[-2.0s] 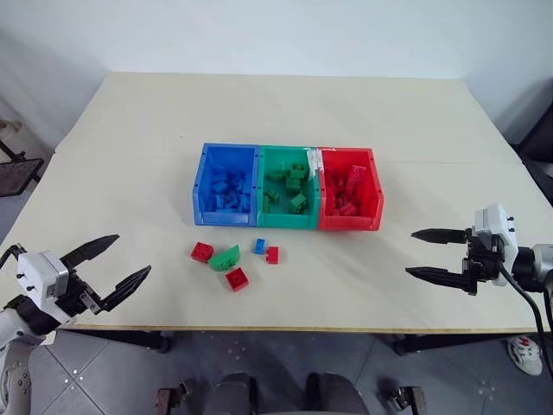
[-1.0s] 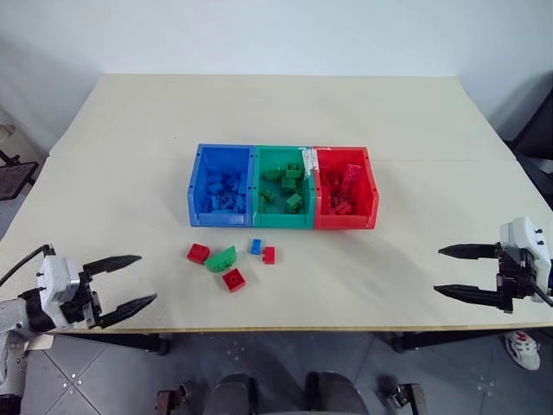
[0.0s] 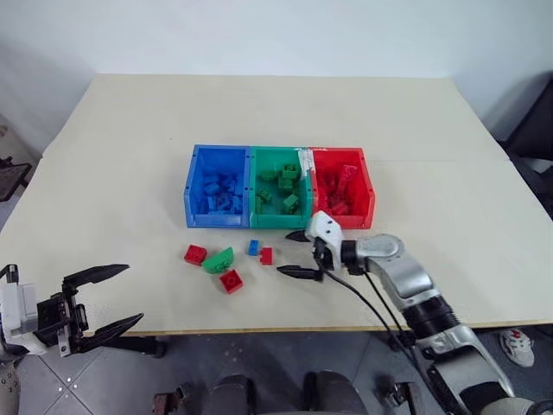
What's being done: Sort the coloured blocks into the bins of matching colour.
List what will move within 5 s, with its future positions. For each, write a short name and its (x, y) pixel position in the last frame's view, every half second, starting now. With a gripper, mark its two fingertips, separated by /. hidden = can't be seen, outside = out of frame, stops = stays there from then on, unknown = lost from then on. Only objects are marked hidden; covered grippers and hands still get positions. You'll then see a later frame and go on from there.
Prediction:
small red block: (266, 256) (267, 256) (286, 251) (351, 162) (350, 207) (349, 210) stops
square red block: (231, 281) (232, 281) (234, 281) (232, 282) (236, 280) (235, 280) (235, 280) (235, 280) (236, 280) (239, 276) (256, 267)
left gripper: (130, 266)/(143, 314) (130, 265)/(146, 313) (132, 250)/(148, 297) (135, 246)/(152, 290) (137, 242)/(153, 286) (124, 242)/(141, 284) (122, 245)/(138, 287) (122, 247)/(138, 290) (122, 250)/(137, 294) stops
right gripper: (285, 237)/(276, 268) (262, 242)/(256, 268) (283, 244)/(277, 260) (355, 156)/(338, 168) (365, 182)/(347, 213) (436, 250)/(439, 294) (386, 254)/(388, 298) (317, 259)/(317, 300) (254, 261)/(252, 300) (245, 262)/(243, 293) (253, 255)/(248, 282)

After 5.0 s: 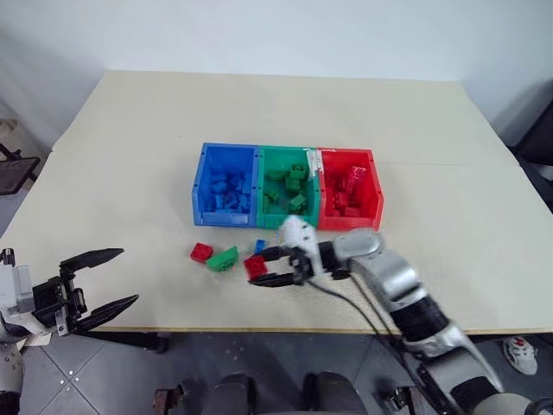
small red block: (353, 212) (347, 209) (353, 211) (352, 211) (352, 211) (350, 211) (345, 210) (346, 210) (341, 208) hidden hidden
square red block: (256, 267) (355, 187) (354, 190) (353, 192) (353, 192) (351, 192) (347, 192) (349, 192) (343, 190) hidden hidden
small blue block: (259, 247) (254, 247) (260, 246) (259, 246) (259, 246) (258, 247) (261, 248) (288, 241) (313, 199) (239, 162) (221, 189)
left gripper: (124, 250)/(139, 295) (121, 243)/(137, 287) (127, 240)/(143, 283) (131, 234)/(147, 274) (136, 238)/(152, 279) (130, 254)/(146, 299) (127, 259)/(143, 306) (125, 252)/(142, 299) (126, 246)/(143, 291) (126, 248)/(143, 293) (125, 252)/(143, 297)
right gripper: (253, 255)/(248, 282) (361, 180)/(343, 198) (373, 178)/(359, 207) (403, 239)/(400, 277) (341, 247)/(335, 283) (277, 244)/(268, 276) (260, 233)/(249, 258) (285, 232)/(280, 249) (313, 190)/(306, 207) (241, 147)/(229, 164) (221, 138)/(199, 168)

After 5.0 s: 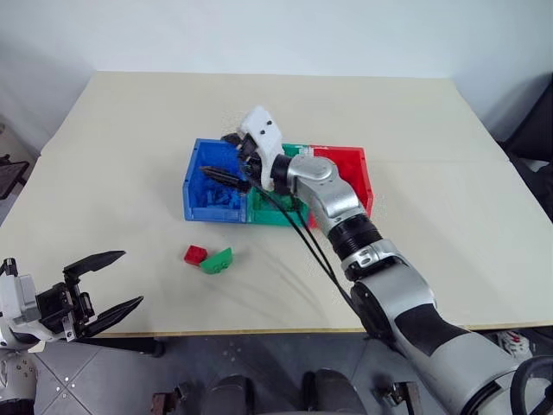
small red block: hidden (343, 208) (348, 209) (355, 210) (362, 212) (363, 212) (363, 212) (371, 214) (372, 214) (367, 213) (363, 212)
square red block: hidden (346, 189) (351, 190) (358, 192) (365, 194) (366, 194) (366, 194) (375, 195) (376, 195) (371, 195) (366, 194)
small blue block: (221, 189) (223, 188) (228, 188) (235, 186) (243, 186) (244, 186) (244, 186) hidden hidden hidden (245, 185)
curved green block: (217, 261) (218, 260) (221, 259) (228, 258) (234, 256) (235, 256) (242, 254) (281, 190) (313, 162) (309, 179) (304, 191)
square red block: (195, 256) (196, 255) (200, 253) (206, 251) hidden hidden (213, 247) hidden hidden hidden (215, 248)
left gripper: (125, 252)/(143, 297) (121, 246)/(144, 287) (105, 251)/(137, 290) (174, 243)/(210, 274) (233, 227)/(264, 254) (226, 237)/(264, 268) (233, 240)/(258, 258) (272, 178)/(297, 196) (305, 149)/(332, 166) (269, 182)/(296, 210) (229, 227)/(251, 258)
right gripper: (221, 138)/(199, 168) (341, 200)/(345, 238) (380, 215)/(385, 255) (381, 211)/(386, 251) (377, 210)/(382, 252) (392, 223)/(402, 265) (400, 219)/(407, 260) (410, 220)/(419, 268) (416, 194)/(411, 241) (429, 208)/(425, 251) (442, 222)/(440, 263)

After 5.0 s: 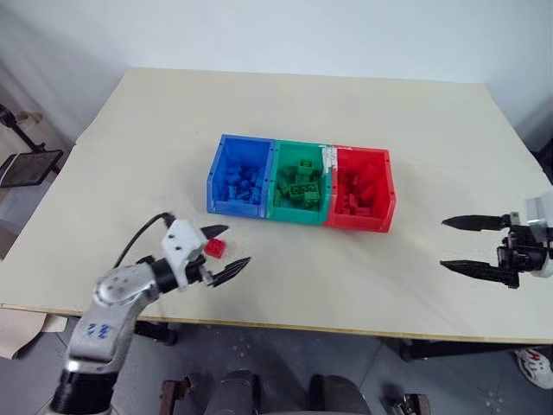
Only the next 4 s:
square red block: (215, 248) (213, 248) (214, 248) (212, 250) (220, 225) (270, 177) (360, 166) (364, 180) (357, 188)
left gripper: (229, 227)/(251, 258) (162, 256)/(185, 288) (191, 234)/(214, 261) (212, 238)/(231, 259) (217, 215)/(235, 231) (269, 164)/(287, 184) (362, 148)/(379, 171) (316, 164)/(335, 195) (216, 199)/(232, 235)
right gripper: (442, 222)/(440, 263) (433, 236)/(439, 278) (425, 229)/(431, 271) (426, 230)/(432, 273) (433, 222)/(436, 263) (442, 215)/(439, 256) (453, 229)/(445, 269) (445, 233)/(440, 274) (430, 235)/(432, 278)

